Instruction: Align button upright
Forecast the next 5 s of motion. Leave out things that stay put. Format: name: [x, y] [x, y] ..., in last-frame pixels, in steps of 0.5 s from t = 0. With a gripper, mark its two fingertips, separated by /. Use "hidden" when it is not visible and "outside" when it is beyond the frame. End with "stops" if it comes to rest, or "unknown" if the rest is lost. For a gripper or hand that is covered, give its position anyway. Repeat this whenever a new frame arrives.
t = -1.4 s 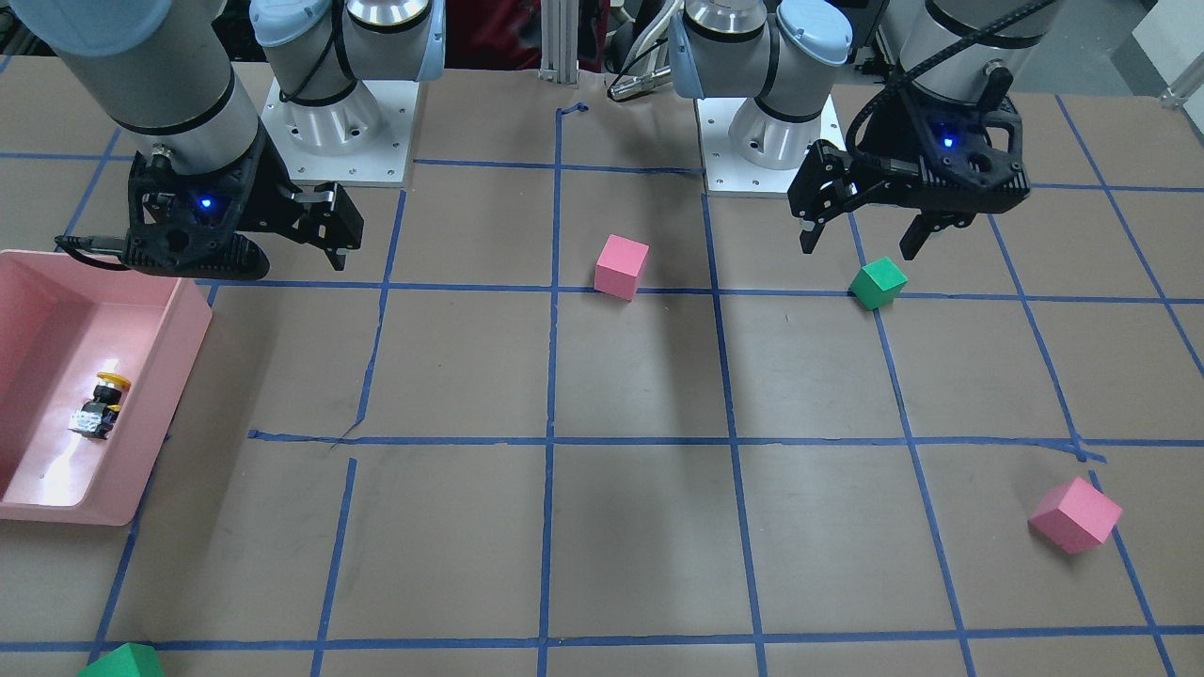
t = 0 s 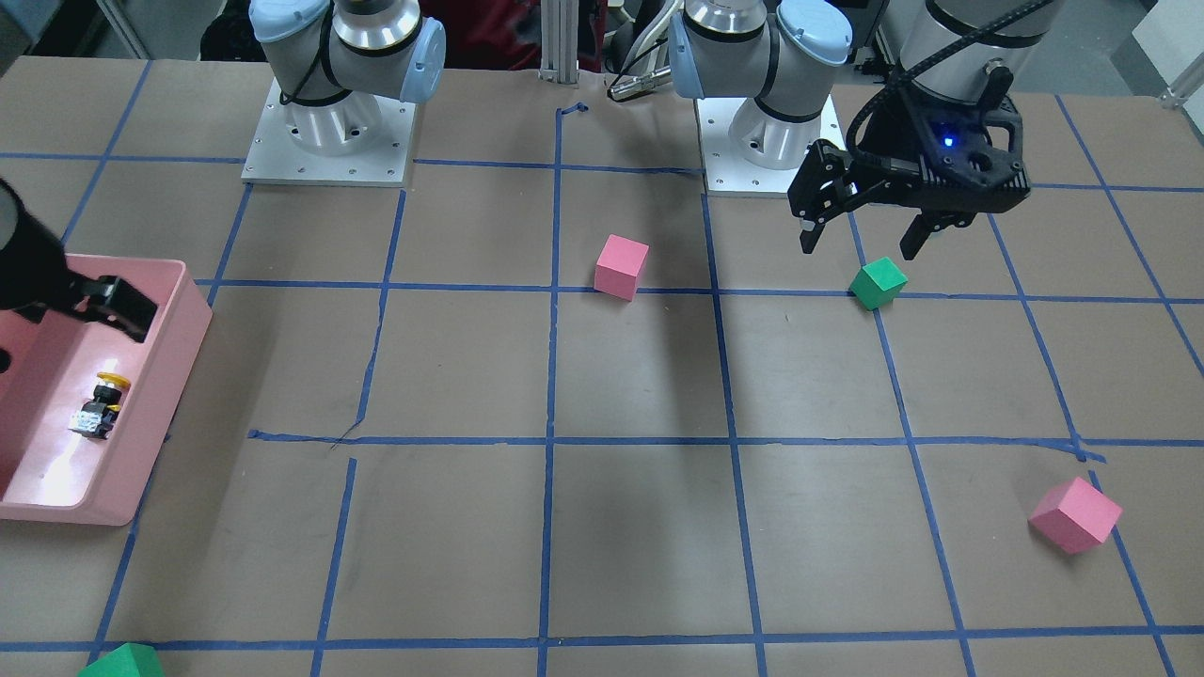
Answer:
yellow-capped black push button: [100, 406] [100, 406] [100, 406] [100, 406] [100, 406] [96, 407] [84, 409] [74, 413] [126, 438] [177, 462] [229, 487]
robot's right gripper: [121, 349]/[27, 331] [76, 390]/outside [90, 382]/[13, 367] [95, 393]/[23, 377] [122, 398]/[55, 383] [126, 400]/[61, 385] [121, 405]/[73, 393] [91, 406]/[64, 398] [46, 412]/[16, 404] [25, 452]/outside [257, 469]/[224, 467]

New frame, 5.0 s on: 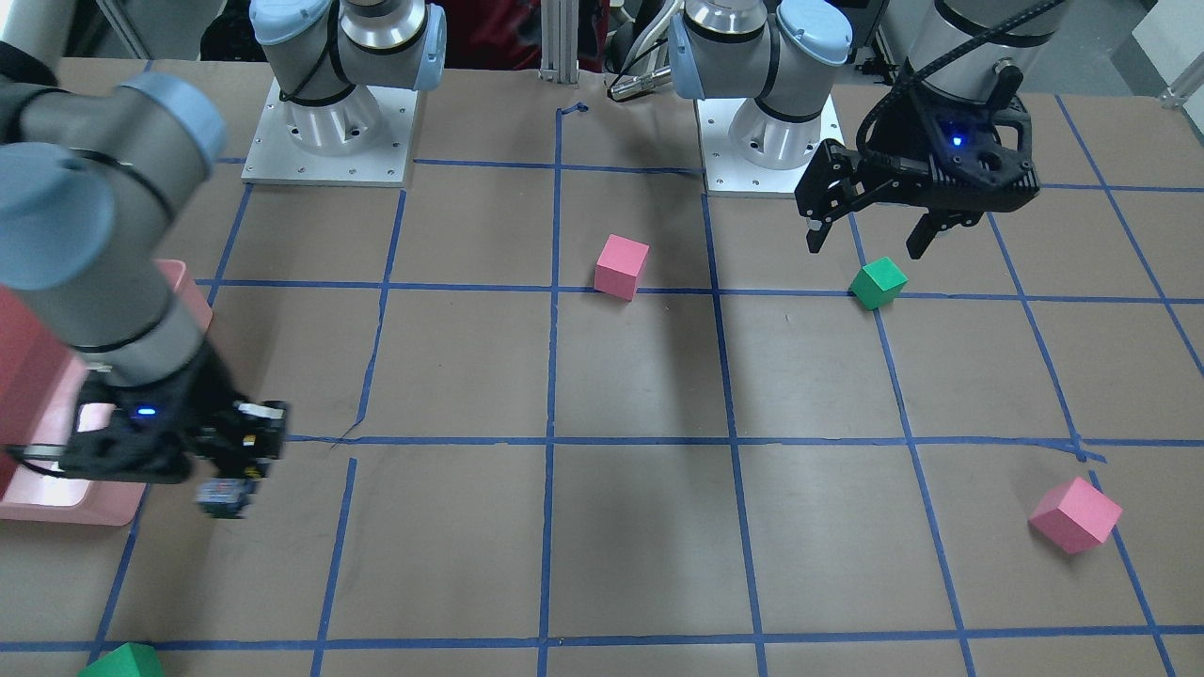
yellow-capped black push button: [229, 487] hidden hidden hidden [578, 483] stops
robot's left gripper: [906, 253]/[814, 249] [906, 252]/[815, 248] [906, 252]/[815, 248] [906, 252]/[815, 248] [906, 252]/[815, 248] [906, 252]/[815, 248] [906, 251]/[815, 247] [906, 251]/[815, 247] [910, 251]/[818, 245] [904, 266]/[813, 260] [853, 297]/[770, 295]
robot's right gripper: [260, 469]/[227, 467] [440, 473]/[412, 475] [534, 457]/[508, 459] [576, 467]/[552, 469] [587, 478]/[561, 480] [596, 476]/[552, 479] [598, 461]/[528, 468] [472, 417]/[393, 425] [345, 340]/[254, 339] [325, 322]/[230, 318] [325, 307]/[231, 301]

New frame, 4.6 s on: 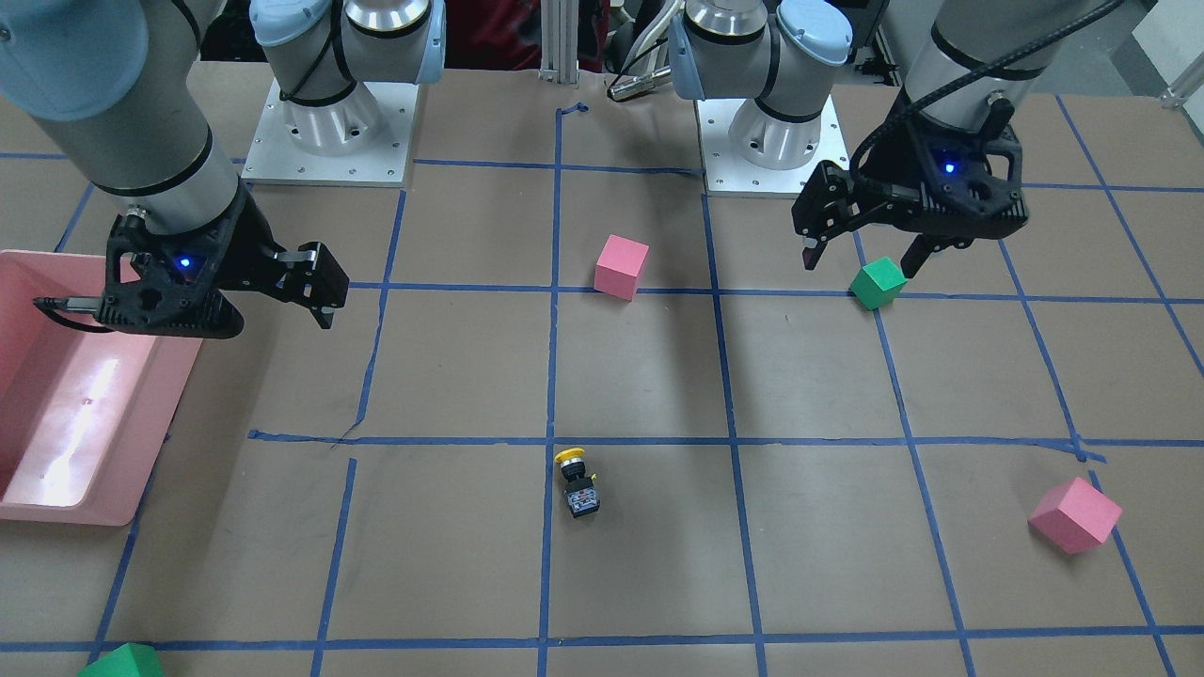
yellow-capped black push button: [578, 483] [578, 483] [578, 483] [578, 483] [578, 483] [578, 483] [578, 483] [578, 483] [578, 473] [578, 463] [578, 453]
robot's left gripper: [899, 271]/[810, 265] [837, 305]/[754, 303] [776, 376]/[699, 374] [724, 432]/[649, 427] [678, 464]/[605, 461] [617, 447]/[549, 455] [599, 444]/[539, 455] [592, 460]/[534, 468] [587, 469]/[558, 473] [592, 468]/[562, 472] [586, 436]/[557, 442]
robot's right gripper: [326, 320]/[232, 315] [324, 302]/[229, 296] [320, 289]/[223, 283] [338, 286]/[243, 282] [342, 287]/[247, 283] [336, 289]/[241, 284] [333, 289]/[239, 284] [332, 290]/[238, 285] [316, 293]/[222, 286] stops

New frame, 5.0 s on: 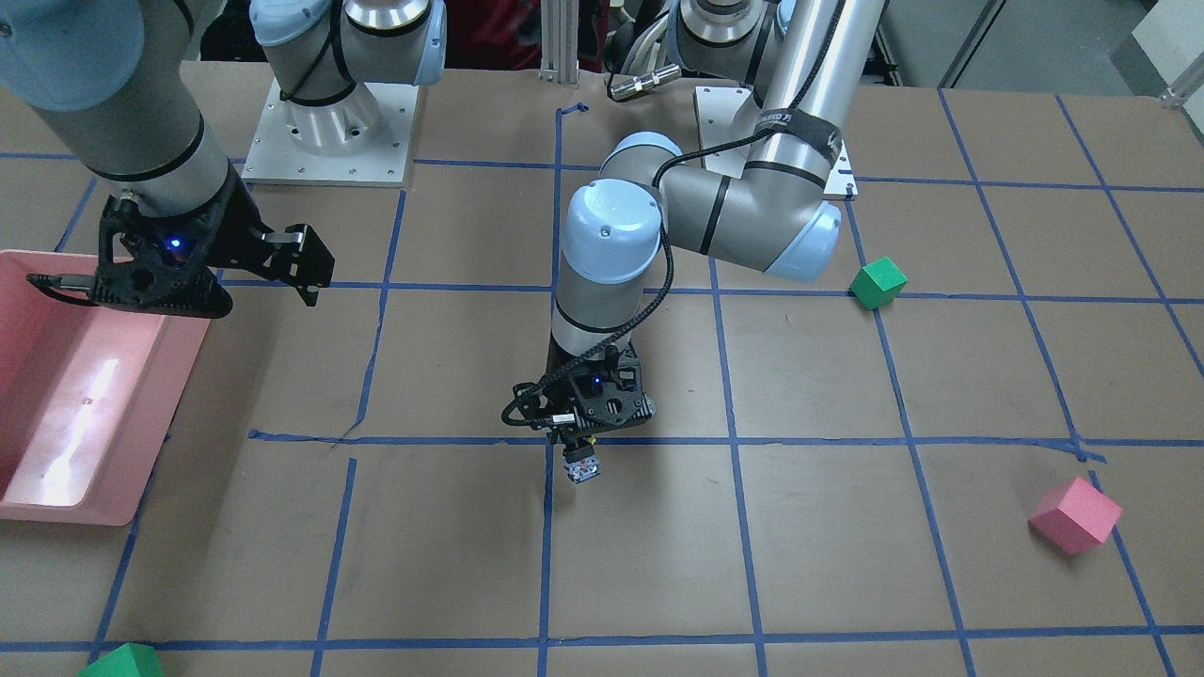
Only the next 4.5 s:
yellow-capped black push button: [578, 453] [567, 446] [557, 440] stops
robot's left gripper: [586, 435]/[556, 441] [550, 393]/[524, 403] [556, 412]/[531, 425] [557, 419]/[534, 434] [559, 421]/[535, 437] [607, 420]/[559, 454] [722, 360]/[654, 380] [831, 276]/[742, 266] [884, 244]/[790, 238] [890, 260]/[795, 254]
robot's right gripper: [311, 298]/[218, 290] [313, 301]/[221, 294] [311, 302]/[219, 294] [310, 302]/[218, 294] [310, 302]/[218, 294] [310, 302]/[217, 294] [309, 302]/[217, 293] [309, 301]/[216, 293] [307, 295]/[213, 286] [335, 261]/[239, 258]

